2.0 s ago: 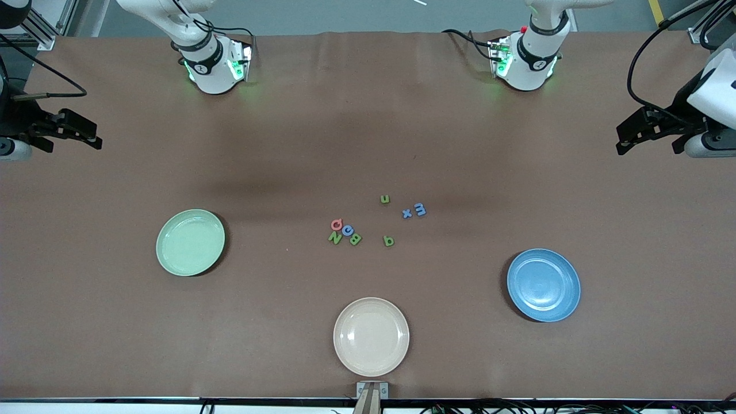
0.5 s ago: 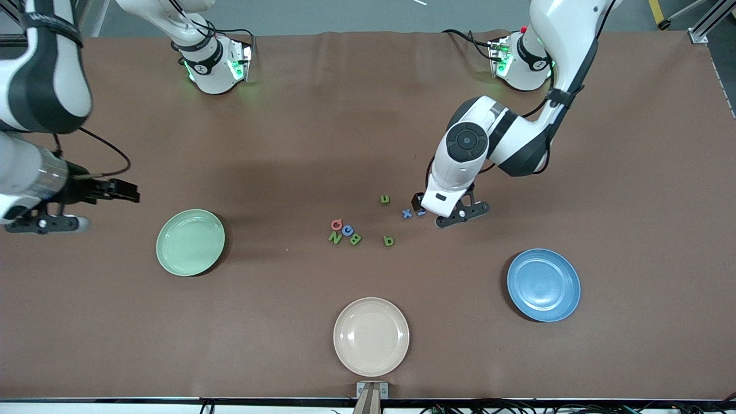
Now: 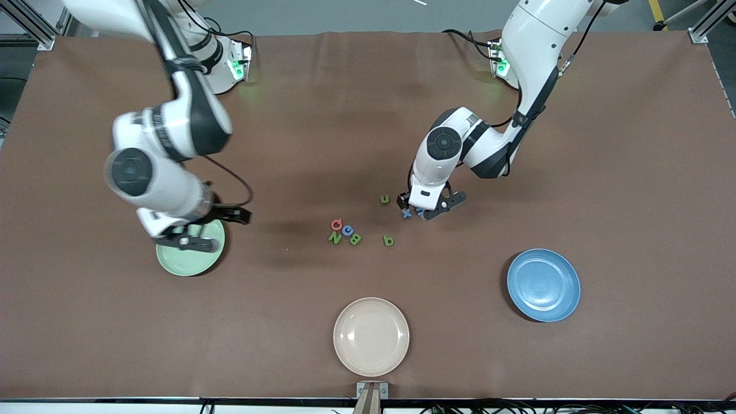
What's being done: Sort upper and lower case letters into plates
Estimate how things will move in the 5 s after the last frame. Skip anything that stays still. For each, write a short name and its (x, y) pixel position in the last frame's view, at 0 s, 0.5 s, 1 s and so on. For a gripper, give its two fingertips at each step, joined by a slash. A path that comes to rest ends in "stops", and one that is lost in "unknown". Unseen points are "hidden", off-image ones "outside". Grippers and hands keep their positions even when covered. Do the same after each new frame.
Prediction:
red letter Q: (337, 225) (337, 225) (337, 225) (337, 225) (337, 225) (337, 225) hidden hidden hidden (207, 229) hidden
blue letter m: (420, 209) hidden hidden hidden hidden hidden (545, 277) stops
robot's left gripper: (407, 206)/(428, 195) (413, 211)/(430, 201) (414, 211)/(428, 204) (431, 228)/(438, 224) (513, 267)/(520, 262) (536, 278)/(548, 271) (475, 259)/(503, 247) (415, 223)/(437, 218) (400, 215)/(419, 212) (401, 214)/(416, 211) (410, 222)/(418, 220)
robot's right gripper: (210, 216)/(245, 220) (287, 211)/(317, 217) (312, 211)/(339, 216) (318, 214)/(343, 218) (322, 219)/(343, 222) (325, 223)/(339, 224) (294, 234)/(306, 235) (212, 233)/(224, 232) (197, 224)/(208, 223) (192, 227)/(220, 226) (244, 226)/(274, 235)

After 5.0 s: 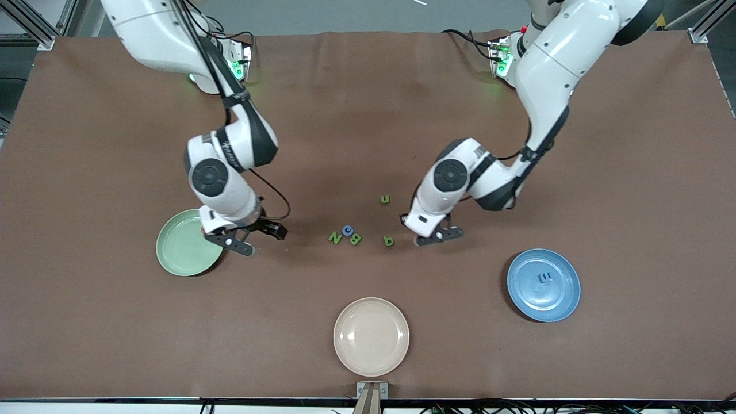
green letter N: (335, 238) (335, 238) hidden (335, 238) hidden hidden hidden (185, 227) stops
robot's left gripper: (414, 225)/(421, 223) (504, 268)/(512, 265) (537, 276)/(553, 271) (504, 277)/(534, 267) (425, 256)/(449, 244) (391, 250)/(408, 240) (382, 246)/(397, 238) (384, 244)/(394, 239) (413, 258)/(420, 254) (514, 275)/(523, 271) (532, 274)/(549, 268)
robot's right gripper: (250, 226)/(278, 236) (300, 233)/(324, 249) (325, 233)/(347, 247) (333, 237)/(345, 243) (301, 240)/(311, 244) (204, 235)/(215, 236) (175, 223)/(186, 223) (176, 223)/(192, 222) (193, 227)/(223, 229) (271, 213)/(299, 223) (317, 215)/(344, 226)

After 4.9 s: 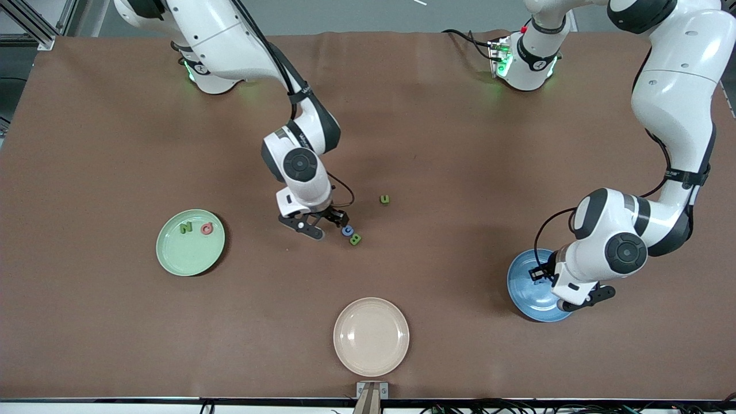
blue letter G: (347, 230) (347, 230) hidden hidden hidden hidden (184, 239) (188, 242) hidden (189, 243) (189, 243)
robot's left gripper: (536, 273)/(548, 269) (508, 268)/(538, 259) (435, 233)/(460, 224) (393, 212)/(412, 205) (389, 213)/(406, 207) (378, 208)/(394, 202) (376, 203)/(392, 199) (380, 202)/(388, 200) (420, 247)/(428, 245) (494, 277)/(503, 275) (537, 279)/(549, 278)
robot's right gripper: (312, 212)/(339, 224) (327, 222)/(352, 231) (330, 225)/(355, 233) (336, 225)/(355, 231) (331, 234)/(342, 237) (241, 252)/(253, 252) (181, 239)/(193, 237) (177, 241)/(192, 239) (207, 239)/(237, 242) (293, 227)/(320, 241) (338, 230)/(362, 245)

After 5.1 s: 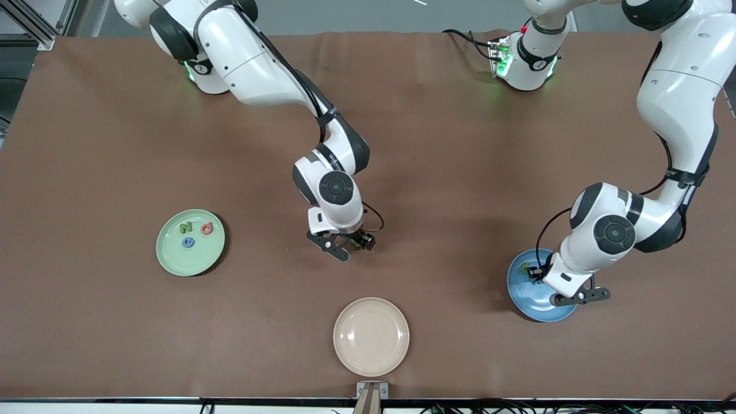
green uppercase B: (358, 241) (358, 241) hidden (208, 250) (199, 248) stops
robot's left gripper: (536, 280)/(552, 277) (574, 290)/(614, 285) (624, 231)/(672, 227) (626, 170)/(677, 167) (616, 139)/(664, 136) (619, 135)/(667, 131) (614, 131)/(662, 129) (615, 128)/(663, 126) stops
robot's right gripper: (343, 231)/(365, 245) (352, 235)/(362, 241) (302, 252)/(313, 256) (211, 247)/(223, 248) (187, 245)/(200, 245) (160, 242)/(193, 240) (63, 210)/(104, 207) (41, 201)/(85, 197) (42, 192)/(86, 189) (55, 168)/(99, 163) (60, 159)/(104, 153)

